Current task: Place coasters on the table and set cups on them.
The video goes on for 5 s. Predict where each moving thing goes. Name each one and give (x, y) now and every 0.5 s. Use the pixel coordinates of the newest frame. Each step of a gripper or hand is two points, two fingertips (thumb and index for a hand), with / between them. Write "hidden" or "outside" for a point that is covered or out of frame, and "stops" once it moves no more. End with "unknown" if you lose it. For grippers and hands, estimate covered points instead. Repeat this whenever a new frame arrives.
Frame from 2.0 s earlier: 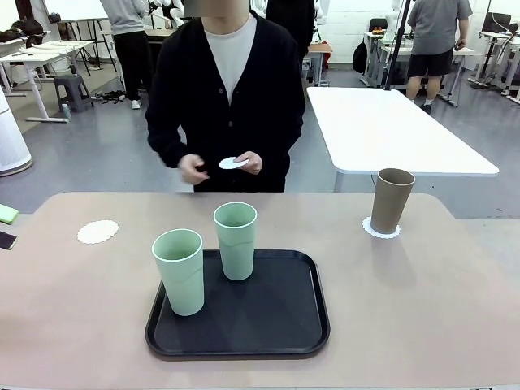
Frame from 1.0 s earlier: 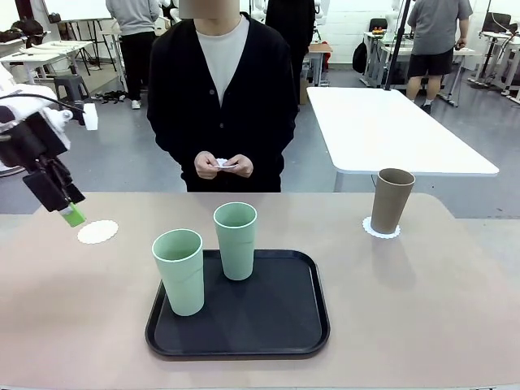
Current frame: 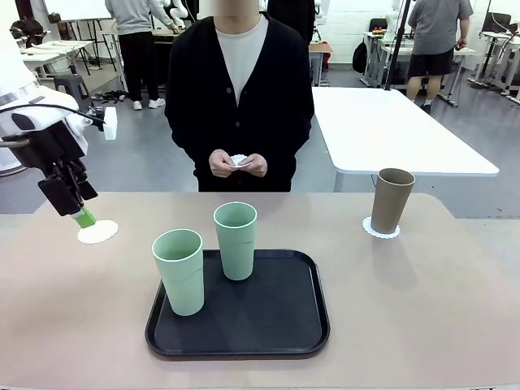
robot's left gripper: (89, 225)/(91, 200) (97, 225)/(115, 200) (105, 253)/(128, 228) (116, 259)/(132, 228) (114, 259)/(131, 227) (115, 259)/(132, 228) (119, 276)/(139, 246) (129, 284)/(147, 252) (147, 288)/(167, 257) (156, 287)/(176, 257) (164, 294)/(185, 264)

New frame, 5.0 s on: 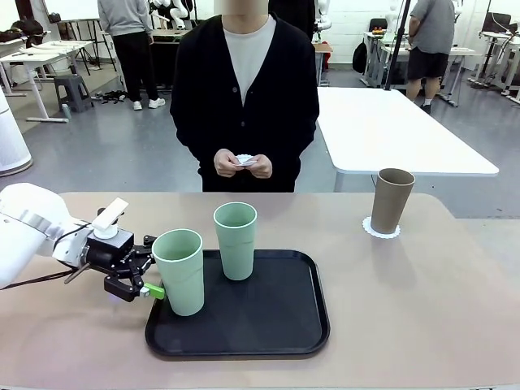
light green cup: (180, 271) (182, 272) (185, 274) (182, 270) (159, 244) (123, 203) (106, 184) (88, 175) (60, 158) (47, 148) (45, 148)
robot's left gripper: (164, 294)/(185, 264) (172, 299)/(193, 268) (179, 304)/(201, 273) (195, 293)/(200, 286) (175, 292)/(193, 265) (122, 221)/(139, 196) (109, 213)/(128, 189) (104, 209)/(122, 185) (62, 179)/(74, 161) (54, 167)/(61, 151) (55, 166)/(60, 151)

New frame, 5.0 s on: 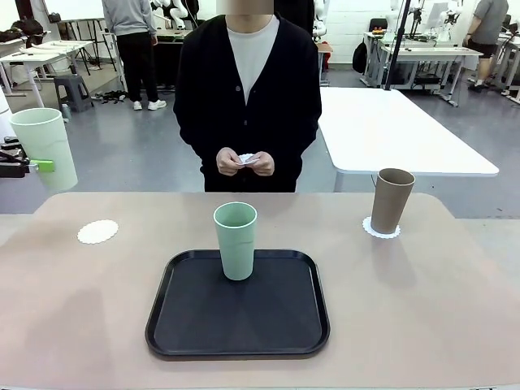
light green cup: (45, 148) (46, 149) (54, 165) (69, 186) (76, 198) (80, 200) (82, 200) (83, 201) stops
robot's left gripper: (55, 166)/(60, 151) (55, 168)/(61, 153) (63, 183)/(68, 169) (74, 202)/(81, 187) (81, 216)/(90, 200) (86, 218)/(94, 201) (88, 215)/(94, 199) (90, 217)/(96, 201) (90, 219)/(96, 204) stops

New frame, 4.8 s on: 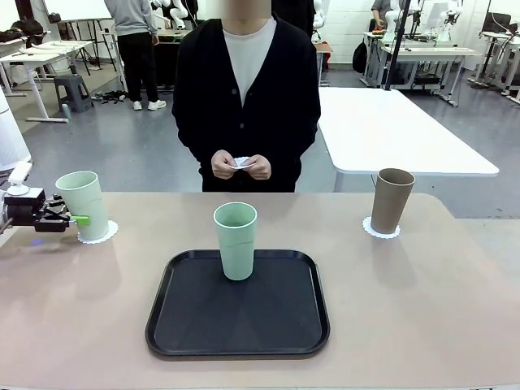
robot's left gripper: (88, 222)/(96, 204) (87, 225)/(96, 207) (83, 228)/(94, 209) (79, 233)/(91, 213) (75, 231)/(87, 211) (61, 231)/(75, 209) (34, 199)/(41, 176) (21, 186)/(21, 162) (35, 198)/(35, 182) (37, 199)/(36, 182) (39, 194)/(32, 178)

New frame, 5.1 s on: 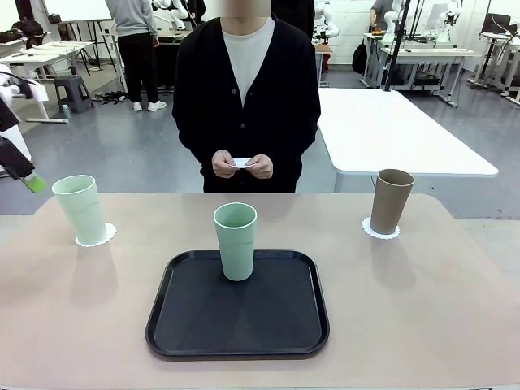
white paper coaster: (241, 163) (240, 164) (240, 164) (239, 163) (242, 202) (242, 223) stops
hand on the left: (234, 164)/(237, 168) (233, 164)/(236, 169) (233, 164)/(236, 168) (232, 161)/(236, 167) (223, 167)/(226, 174) (217, 168)/(219, 176) (202, 183)/(201, 191) (188, 197)/(184, 206) (188, 197)/(184, 206) (187, 197)/(184, 206) outside
hand on the right: (246, 163)/(247, 169) (246, 164)/(246, 169) (245, 164)/(244, 169) (246, 163)/(241, 167) (248, 200)/(250, 206) (252, 214)/(257, 222) (271, 207)/(276, 215) (289, 199)/(295, 209) outside outside outside
robot's left gripper: (39, 190)/(25, 177) outside outside outside outside stops
robot's right gripper: outside outside outside outside outside outside outside outside outside outside (493, 130)/(499, 131)

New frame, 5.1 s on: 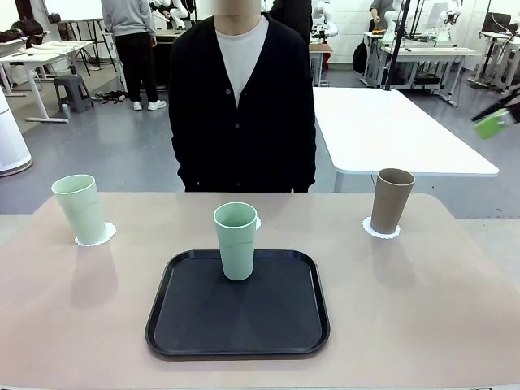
robot's right gripper: (475, 125)/(476, 132) (383, 155)/(372, 182) (362, 190)/(354, 216) (362, 180)/(354, 206) (313, 197)/(314, 225) (279, 193)/(278, 217) (286, 206)/(289, 228) (293, 206)/(297, 230) (293, 206)/(297, 230) (286, 203)/(289, 228) (275, 225)/(278, 250)

